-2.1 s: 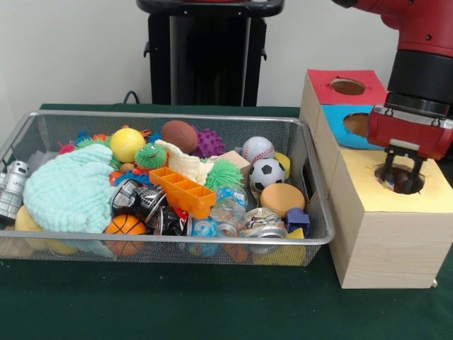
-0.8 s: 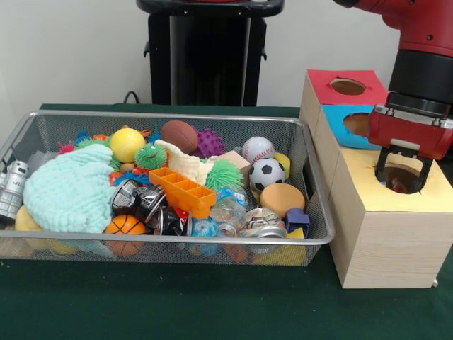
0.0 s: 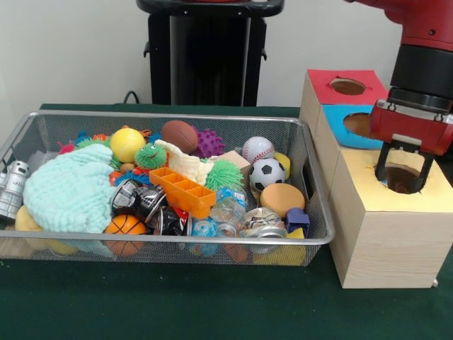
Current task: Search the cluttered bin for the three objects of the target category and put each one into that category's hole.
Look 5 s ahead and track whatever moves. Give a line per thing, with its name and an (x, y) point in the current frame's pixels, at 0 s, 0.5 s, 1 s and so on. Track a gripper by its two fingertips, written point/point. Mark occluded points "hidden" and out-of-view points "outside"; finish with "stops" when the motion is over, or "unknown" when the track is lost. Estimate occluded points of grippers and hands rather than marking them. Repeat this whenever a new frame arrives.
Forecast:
gripper: (403, 196)/(377, 189) (408, 175)/(382, 167) (397, 161)/(397, 161) (406, 151)/(406, 151) (409, 128)/(409, 128) (396, 125)/(396, 125) (341, 131)/(341, 131) (296, 135)/(296, 135) (240, 147)/(240, 147) (166, 155)/(166, 155) (122, 156)/(122, 156)

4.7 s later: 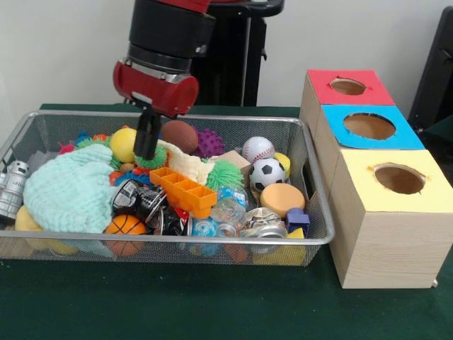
mint green cloth: (71, 195) (71, 195) (69, 197) (65, 204) (59, 207) (56, 206) (58, 205) (62, 203) (63, 202) (64, 202) (68, 201)
yellow tennis ball: (62, 237) (62, 237) (62, 237) (58, 237) (48, 237) (44, 237) (47, 237) (50, 237) stops
crushed black can: (138, 200) (138, 200) (129, 196) (120, 209) (117, 217) (121, 216) (130, 215) (143, 215) (142, 221) stops
blue spiky toy with eyes: (134, 184) (134, 184) (142, 191) (147, 196) (143, 196) (141, 195) (144, 195) hidden hidden hidden (136, 195)
crushed clear plastic bottle: (229, 209) (229, 209) (231, 209) (234, 209) (234, 209) (234, 210) (235, 209) (236, 208) stops
gripper: (141, 155)/(141, 155) (114, 158)/(114, 158) (115, 183)/(115, 183) (85, 220)/(85, 220) (79, 243)/(79, 243) (73, 250)/(73, 250) (85, 246)/(85, 246) (108, 241)/(108, 241) (120, 237)/(120, 237) (124, 236)/(124, 236) (131, 232)/(131, 232)

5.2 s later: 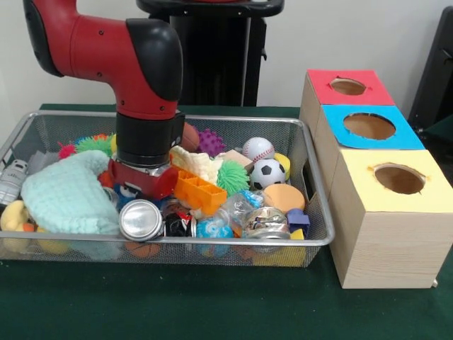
mint green cloth: (69, 200) (79, 200) (81, 200) (85, 199) (91, 199) (97, 198) (86, 199) stops
yellow tennis ball: (54, 236) (59, 235) (59, 235) (62, 234) (64, 234) (66, 233) (62, 235) stops
long orange toy brick: (195, 189) (210, 182) (212, 181) (216, 178) (220, 175) (224, 171) (227, 167) (229, 164) (232, 156) (240, 147) (245, 140)
cream cloth: (196, 165) (212, 159) (214, 157) (217, 155) (220, 154) (221, 156) (223, 159) (224, 161) (224, 161) (222, 158) (217, 154)
black can with pull tab: (177, 210) (196, 204) (198, 203) (201, 201) (205, 199) (205, 198) (204, 198) (205, 197) (208, 190) (212, 175) (208, 165)
blue spiky toy with eyes: (136, 195) (149, 188) (151, 186) (155, 183) (159, 178) (162, 174) (166, 176) (169, 175) (172, 171) (176, 166) (174, 167)
green spiky ball: (231, 178) (246, 173) (248, 171) (250, 170) (252, 169) (253, 170) (253, 172) (253, 172) (253, 174) (251, 176) (246, 176)
crushed clear plastic bottle: (240, 208) (251, 205) (253, 203) (253, 202) (255, 201) (256, 200) (256, 199) (256, 199) (257, 198) (252, 199) (245, 202)
brown toy football: (182, 137) hidden hidden hidden hidden (197, 132) (199, 130) (199, 128) (200, 126) hidden (186, 124)
gripper: (137, 229)/(137, 229) (161, 222)/(161, 222) (166, 219)/(166, 219) (170, 215)/(170, 215) (174, 206)/(174, 206) (176, 199)/(176, 199) (184, 195)/(184, 195) (190, 191)/(190, 191) (192, 179)/(192, 179) (204, 165)/(204, 165) (201, 149)/(201, 149)

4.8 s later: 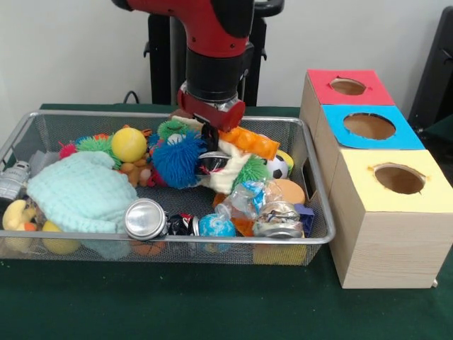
mint green cloth: (84, 200) (84, 200) (82, 200) (81, 200) (80, 199) (78, 198) (76, 201) (74, 205) (74, 208) (76, 208) (79, 209)
yellow ball: (129, 144) (129, 144) (128, 144) (128, 144) (115, 151) (97, 157) (78, 159) (53, 168) (37, 176) (32, 181) (33, 183)
cream cloth: (219, 156) (212, 152) (203, 149) (198, 152) (199, 157) stops
black can with pull tab: (212, 164) (200, 168) (192, 188) (186, 202) stops
blue spiky toy with eyes: (178, 160) (168, 178) (159, 184) (154, 187) stops
green spiky ball: (248, 175) (243, 176) (237, 176) stops
gripper: (205, 155)/(205, 155) (192, 140)/(192, 140) (170, 127)/(168, 126) (151, 126)/(135, 113) (127, 150)/(110, 136) (106, 171)/(89, 157) (96, 166)/(78, 152) (66, 162)/(47, 147) (44, 173)/(23, 156) (31, 186)/(9, 169) (33, 203)/(9, 187)

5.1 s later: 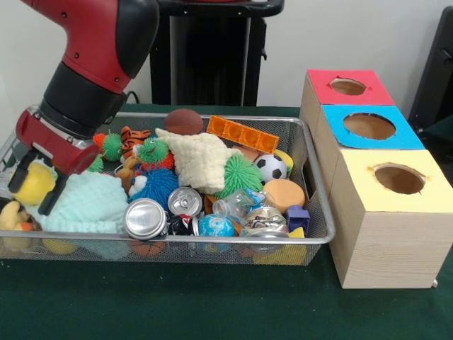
mint green cloth: (79, 210) (81, 211) (83, 213) (84, 213) (84, 213) (84, 211) (85, 207) (99, 199) (140, 186) (166, 182) (174, 180)
yellow ball: (34, 183) (35, 185) (28, 186) (27, 186) (25, 189) (25, 192) (24, 209) (48, 228) (54, 233) stops
yellow tennis ball: (60, 235) (61, 236) (62, 236) (62, 237) (64, 236) (68, 235) (76, 232) (98, 227) (106, 225) stops
cream cloth: (199, 157) (199, 157) (199, 157) (199, 157) (199, 157) (199, 157) (199, 157) (200, 157) (207, 157) (217, 154) (223, 154)
black can with pull tab: (185, 203) (185, 203) (185, 203) (185, 203) (185, 203) (185, 203) (185, 203) (187, 203) (195, 200) (209, 195) (220, 194)
blue spiky toy with eyes: (154, 188) (154, 188) (154, 188) (154, 188) (154, 188) (154, 188) (155, 187) (160, 185) hidden (164, 187) (164, 187)
green spiky ball: (238, 178) (238, 178) (238, 178) (238, 178) (238, 178) (238, 178) (238, 178) (238, 178) (241, 177) (247, 173) (250, 173)
gripper: (33, 206)/(10, 190) (42, 220)/(20, 204) (46, 234)/(24, 219) (44, 238)/(24, 224) (42, 235)/(42, 235) (48, 231)/(48, 231) (58, 225)/(58, 225) (98, 214)/(98, 214) (162, 198)/(162, 198) (200, 187)/(200, 187) (202, 180)/(202, 180)

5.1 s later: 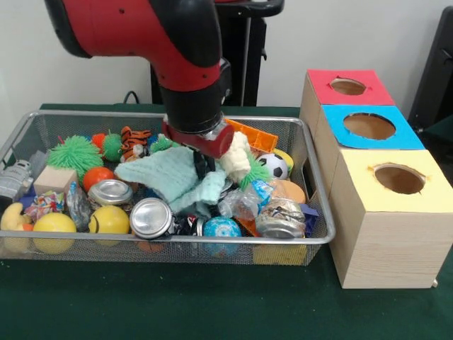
mint green cloth: (176, 180) (187, 179) (174, 180) (152, 181) (133, 183) (129, 186) (129, 186) (129, 186) (132, 187) (136, 187) (137, 187)
cream cloth: (224, 154) (221, 154) (216, 157) (209, 160) (206, 162) stops
black can with pull tab: (222, 194) (236, 196) (230, 200) (226, 198) stops
crushed clear plastic bottle: (249, 200) (265, 187) (262, 190) stops
gripper: (212, 179)/(201, 174) (217, 170)/(195, 161) (184, 176)/(163, 166) (141, 184)/(121, 172) (102, 176)/(84, 163) (81, 167)/(63, 153) (58, 172)/(40, 157) (50, 188)/(33, 173) (65, 208)/(49, 194) (74, 215)/(57, 201) (67, 209)/(50, 195)

